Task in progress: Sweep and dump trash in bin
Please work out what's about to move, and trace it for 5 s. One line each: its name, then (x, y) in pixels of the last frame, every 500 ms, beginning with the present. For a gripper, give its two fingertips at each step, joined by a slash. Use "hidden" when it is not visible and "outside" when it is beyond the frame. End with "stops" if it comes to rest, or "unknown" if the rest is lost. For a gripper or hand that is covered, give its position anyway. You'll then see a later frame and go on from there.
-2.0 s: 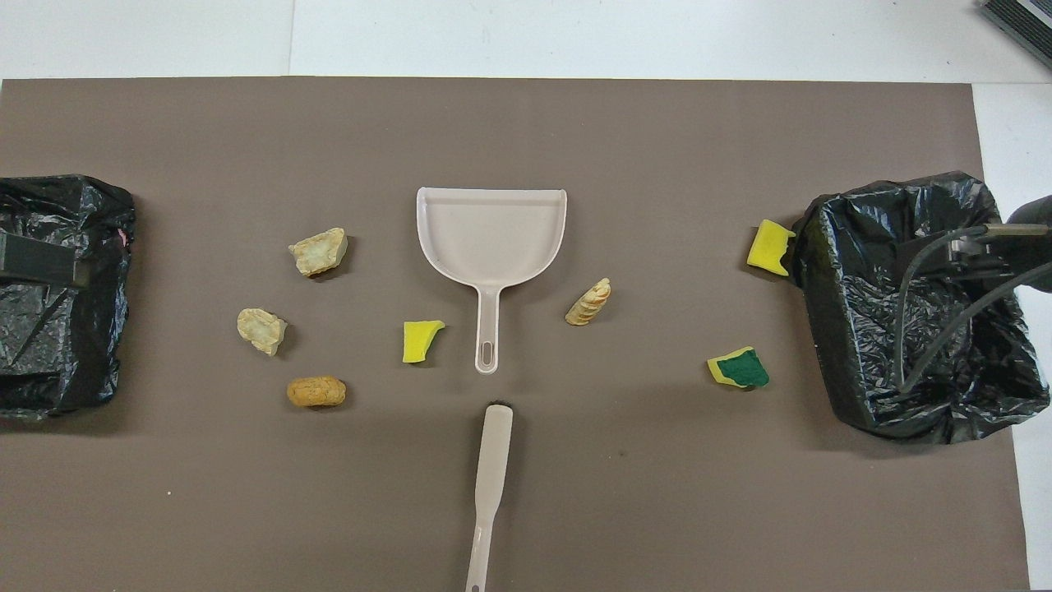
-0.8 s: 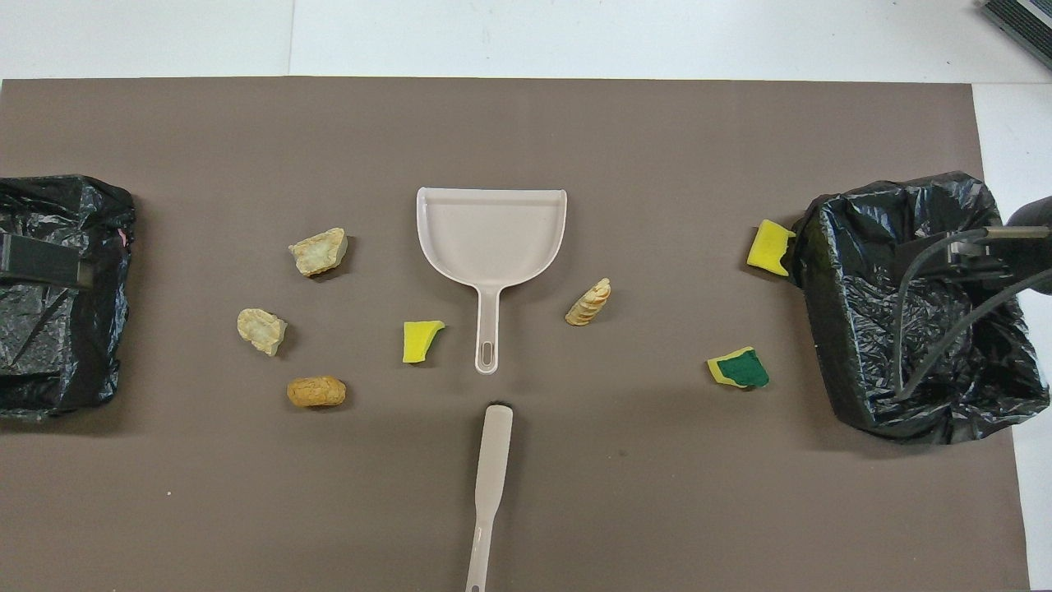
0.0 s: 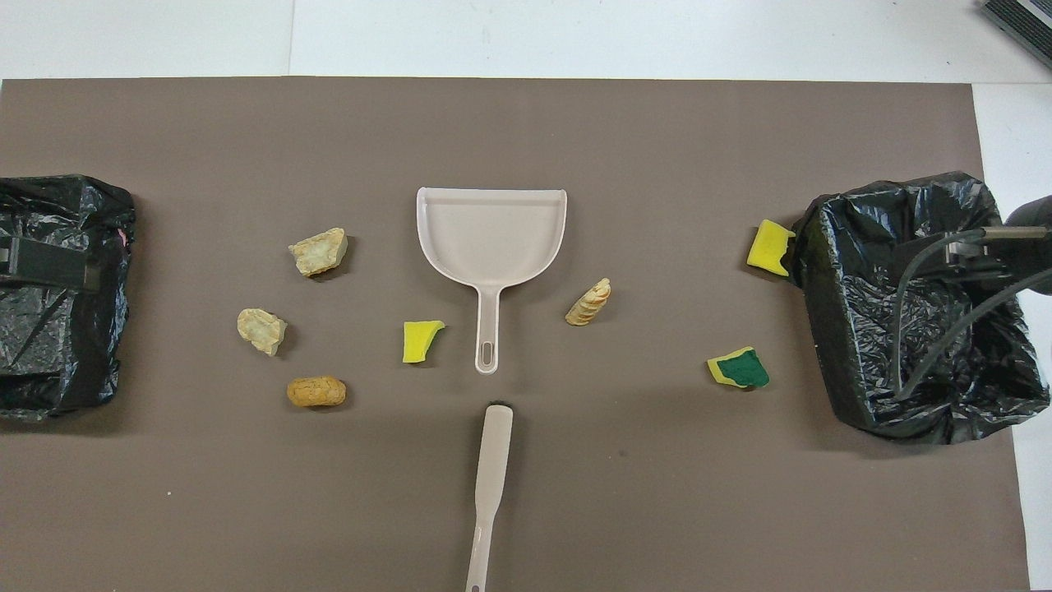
beige hand brush: (488, 497) (488, 497) (488, 497) (488, 497) (488, 497) (488, 497) (488, 497) (485, 496) (459, 482) (417, 457) (386, 438)
yellow and green sponge piece: (421, 340) (421, 340) (421, 340) (421, 340) (421, 340) (421, 340) (421, 340) (421, 340) (416, 338) (405, 330) (395, 326)
robot's left gripper: (86, 279)/outside (94, 288)/outside (132, 310)/(35, 307) (290, 428)/(202, 416) (429, 497)/(352, 488) (493, 557)/(426, 545) (501, 554)/(450, 546) (491, 544)/(469, 541) (466, 525)/(449, 523) (418, 469)/(400, 470) (385, 469)/(367, 471)
robot's right gripper: (982, 276)/(895, 272) (982, 276)/(895, 272) (982, 276)/(895, 272) (982, 276)/(895, 272) (982, 276)/(895, 272) (982, 276)/(895, 272) (982, 276)/(895, 272) (982, 276)/(895, 272) (982, 276)/(895, 272) (987, 277)/(900, 272) (873, 276)/(792, 280)

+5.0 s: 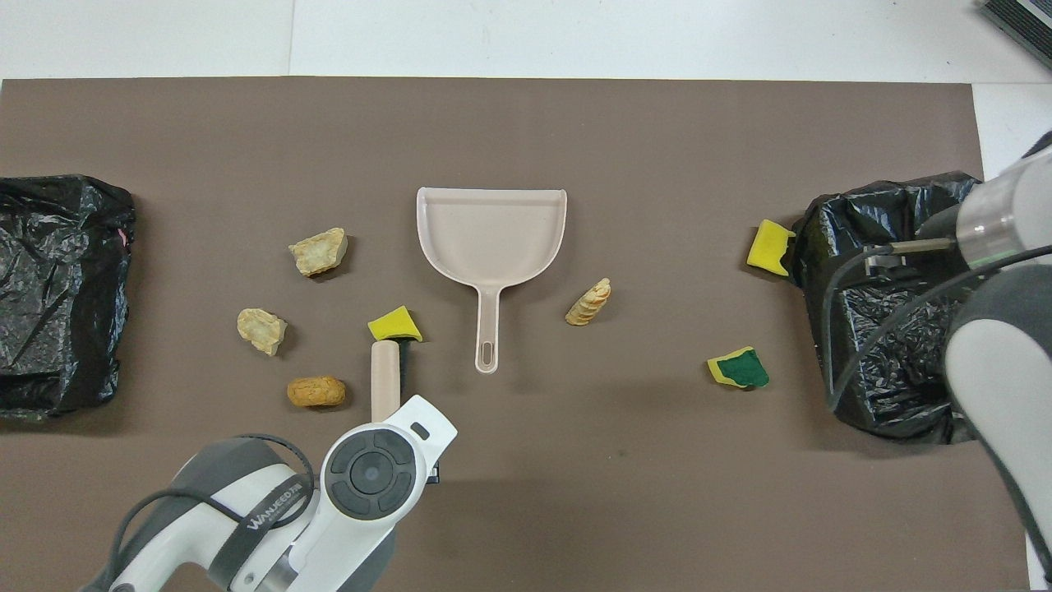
beige dustpan: (491, 255) (491, 255) (491, 255) (491, 255) (491, 250) (507, 234) (521, 261) (520, 298) (520, 332) (511, 327) (505, 325)
beige hand brush: (385, 437) (349, 434) (266, 390) (176, 366) (160, 347) (164, 347) (169, 350) (177, 360) (208, 382) (292, 379) (386, 379)
rounded pale bread chunk: (261, 331) (261, 331) (261, 331) (261, 331) (261, 331) (261, 331) (261, 331) (261, 331) (267, 331) (325, 331) (417, 327)
yellow and green sponge piece: (394, 326) (375, 324) (375, 324) (375, 324) (375, 324) (375, 324) (375, 324) (375, 324) (375, 324) (391, 322) (445, 317)
robot's left gripper: (381, 468)/(363, 470) (339, 456)/(319, 459) (274, 426)/(253, 428) (179, 402)/(158, 404) (165, 383)/(145, 385) (169, 383)/(149, 385) (175, 385)/(155, 387) (179, 404)/(160, 406) (222, 413)/(203, 418) (320, 408)/(303, 413) (429, 412)/(413, 414)
robot's right gripper: (863, 275)/(782, 279) (686, 263)/(617, 264) (567, 293)/(505, 289) (515, 316)/(456, 315) (502, 311)/(482, 311) (543, 298)/(522, 303) (579, 303)/(564, 320) (588, 321)/(584, 341) (589, 313)/(590, 334) (582, 307)/(582, 328) (576, 304)/(577, 325)

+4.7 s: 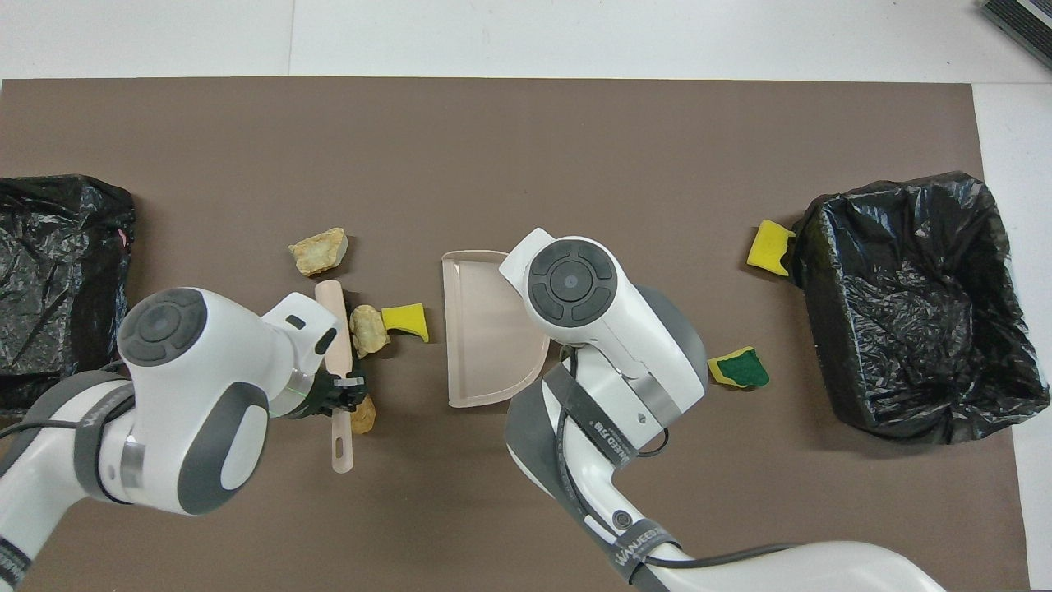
beige dustpan: (508, 326) (503, 324) (503, 324) (500, 324) (498, 324) (497, 324) (495, 330) (501, 342) (501, 342) (498, 347) (491, 347)
beige hand brush: (337, 373) (432, 385) (395, 442) (355, 470) (341, 473) (405, 410) (420, 364) (348, 332) (323, 318) (303, 298) (334, 327)
angular pale bread chunk: (319, 252) (319, 252) (319, 252) (319, 252) (319, 252) (319, 252) (319, 252) (319, 252) hidden (348, 257) (395, 286)
rounded pale bread chunk: (368, 331) (463, 324) (478, 329) (480, 328) (482, 327) (488, 328) (508, 335) (516, 351) (516, 352) hidden hidden
golden brown bread roll: (358, 408) hidden hidden hidden (365, 392) (420, 352) (467, 327) (473, 338) (473, 339) (471, 341) (468, 348)
yellow and green sponge piece: (406, 321) (483, 314) (506, 309) (506, 308) (506, 307) (509, 305) (515, 299) hidden hidden hidden hidden
robot's left gripper: (374, 402)/(357, 406) (456, 414)/(439, 414) (406, 471)/(387, 475) (348, 525)/(329, 535) (369, 482)/(353, 495) (457, 408)/(444, 419) (466, 405)/(449, 410) (355, 367)/(336, 368) (248, 319)/(230, 317) (255, 311)/(239, 307) (345, 362)/(330, 355)
robot's right gripper: (578, 305)/(579, 326) (576, 304)/(577, 325) (577, 305)/(577, 325) (575, 305)/(576, 325) (574, 305)/(575, 325) (574, 305)/(574, 325) (571, 307)/(572, 327) (578, 319)/(580, 339) (580, 331)/(580, 352) (578, 342)/(576, 363) (567, 337)/(566, 357)

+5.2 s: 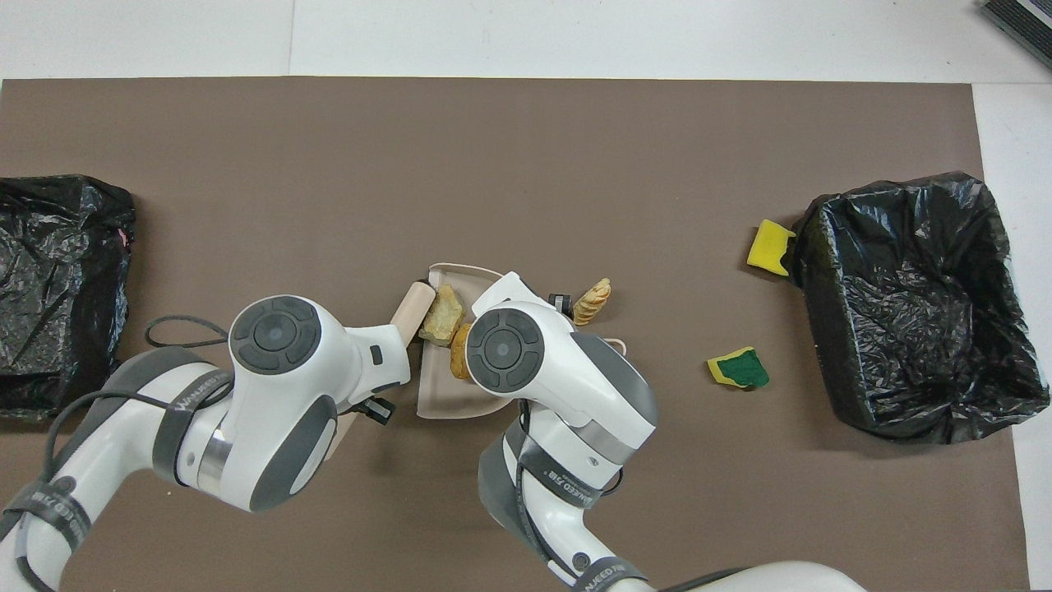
beige dustpan: (485, 344) (482, 342) (511, 324) (575, 289) (683, 252) (811, 236) (975, 261) (994, 297) (1004, 306) (1006, 307) (1013, 304)
beige hand brush: (375, 365) (393, 394) (365, 401) (374, 447) (430, 503) (449, 523) (453, 525) stops
angular pale bread chunk: (441, 314) (458, 326) (481, 310) (544, 275) (650, 238) (776, 223) (936, 248) (955, 285) (946, 290) (897, 291) (896, 284)
rounded pale bread chunk: hidden hidden hidden (605, 308) (716, 274) (846, 262) (1012, 284) (1022, 311) (1008, 318) (937, 327) (871, 327)
golden brown bread roll: (465, 354) (472, 358) (503, 344) (569, 313) (678, 278) (802, 267) (964, 293) (981, 326) (975, 335) (898, 364) (876, 377)
yellow and green sponge piece: hidden hidden hidden (599, 263) (713, 226) (839, 210) (993, 239) (1008, 270) (989, 273) (956, 277) (953, 277)
robot's left gripper: (367, 408)/(353, 400) (384, 432)/(369, 425) (356, 428)/(337, 426) (379, 481)/(359, 482) (441, 547)/(423, 549) (460, 574)/(442, 576) (463, 574)/(445, 576) (489, 550)/(426, 554) (424, 447)/(349, 446) (332, 330)/(246, 332) (206, 305)/(109, 305)
robot's right gripper: (567, 332)/(565, 352) (568, 326)/(568, 346) (590, 307)/(590, 327) (671, 277)/(671, 300) (791, 240)/(790, 263) (932, 224)/(931, 249) outside outside outside outside outside

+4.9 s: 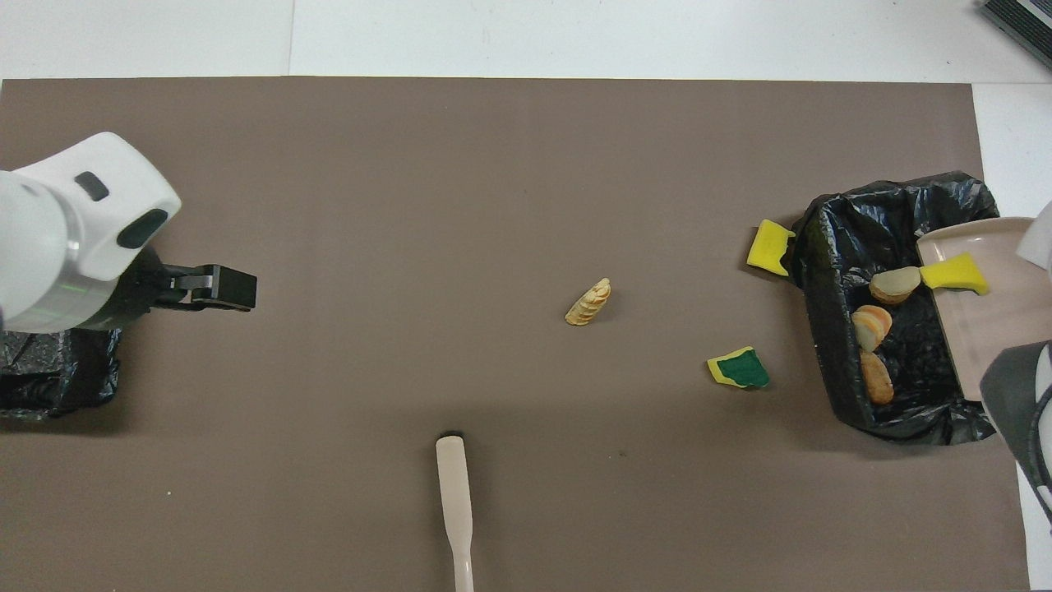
beige dustpan: (1011, 304) (1019, 302) (1024, 300) (1013, 300) (925, 286) (811, 257) (704, 234) (639, 229) (524, 243) (483, 249) (478, 251)
angular pale bread chunk: (896, 285) (897, 282) (893, 270) (888, 255) (888, 255) (888, 255) hidden (888, 255) stops
yellow and green sponge piece: (955, 275) (946, 286) (929, 296) (909, 303) (902, 306) (902, 306) hidden (902, 306) stops
robot's left gripper: (227, 300)/(131, 301) (174, 311)/(77, 301) (163, 309)/(65, 301) (151, 307)/(52, 301) stops
robot's right gripper: outside outside outside outside (1017, 292)/(1012, 318) (877, 306)/(860, 324) (749, 317)/(727, 325) (603, 326)/(581, 329) (496, 326)/(476, 327) (493, 315)/(457, 316) (519, 337)/(454, 340)

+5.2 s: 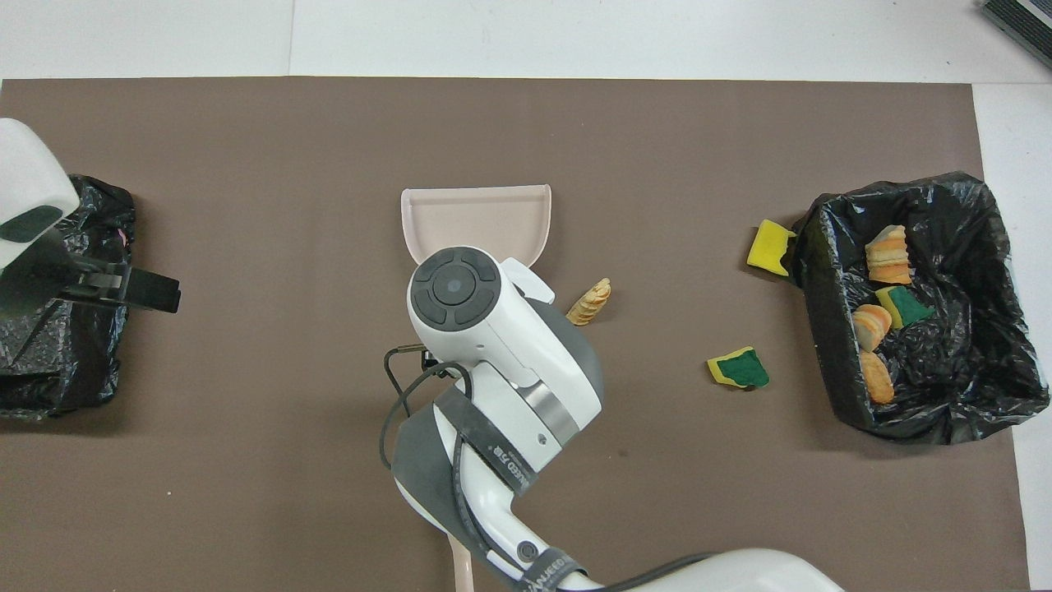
beige dustpan: (477, 252) (477, 252) (477, 252) (477, 252) (477, 252) (477, 252) (483, 249) (456, 227) (425, 232) (424, 264) (429, 311)
beige hand brush: (459, 526) (459, 526) (459, 526) (459, 526) (459, 526) (459, 526) (459, 526) (459, 526) (463, 526) (512, 503) (628, 424)
robot's left gripper: (171, 299)/(76, 286) (303, 282)/(223, 268) (412, 293)/(341, 275) (483, 313)/(420, 301) (494, 312)/(437, 306) (500, 316)/(460, 312) (482, 310)/(461, 307) (422, 299)/(402, 289) (353, 290)/(340, 272) (336, 307)/(330, 285) (348, 335)/(343, 314)
robot's right gripper: (523, 368)/(457, 371) (544, 465)/(475, 469) (521, 541)/(450, 548) (502, 565)/(437, 573) (500, 569)/(441, 577) (497, 575)/(444, 583) (491, 579)/(450, 586) (481, 580)/(451, 585) (487, 588)/(470, 590) (544, 541)/(526, 539) (651, 460)/(633, 455)

